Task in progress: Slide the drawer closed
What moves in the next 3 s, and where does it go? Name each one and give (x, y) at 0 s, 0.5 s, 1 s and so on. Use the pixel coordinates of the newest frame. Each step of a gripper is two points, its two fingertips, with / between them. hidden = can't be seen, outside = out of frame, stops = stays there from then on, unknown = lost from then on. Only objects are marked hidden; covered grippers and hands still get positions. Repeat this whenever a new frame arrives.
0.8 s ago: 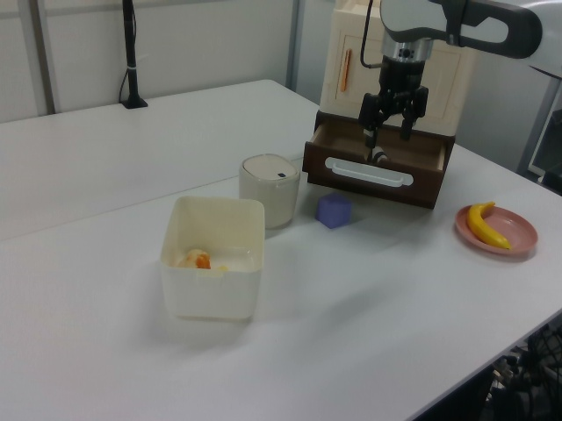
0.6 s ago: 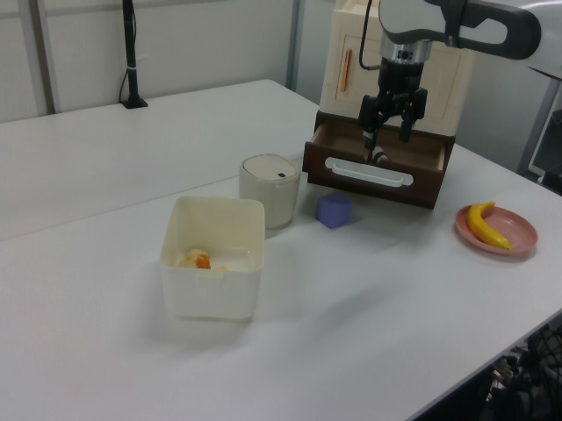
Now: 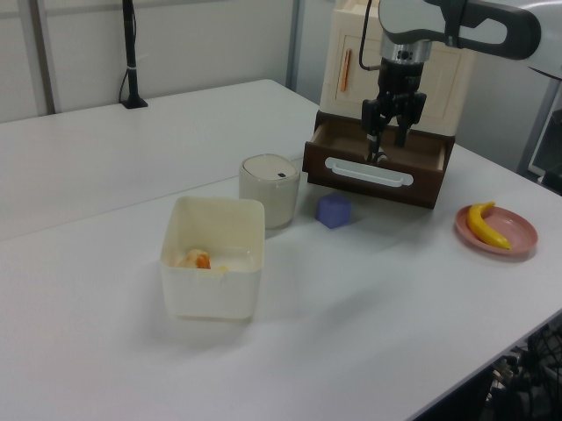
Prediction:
brown drawer with white handle: (375, 160) (375, 160) (375, 160) (375, 160) (379, 150) (383, 141) (382, 140)
gripper: (399, 145)/(374, 151) (391, 152)/(377, 154) (374, 184)/(359, 183) (361, 188)/(361, 188) (371, 173)/(371, 173) (383, 159)/(382, 159) (362, 174)/(359, 174)

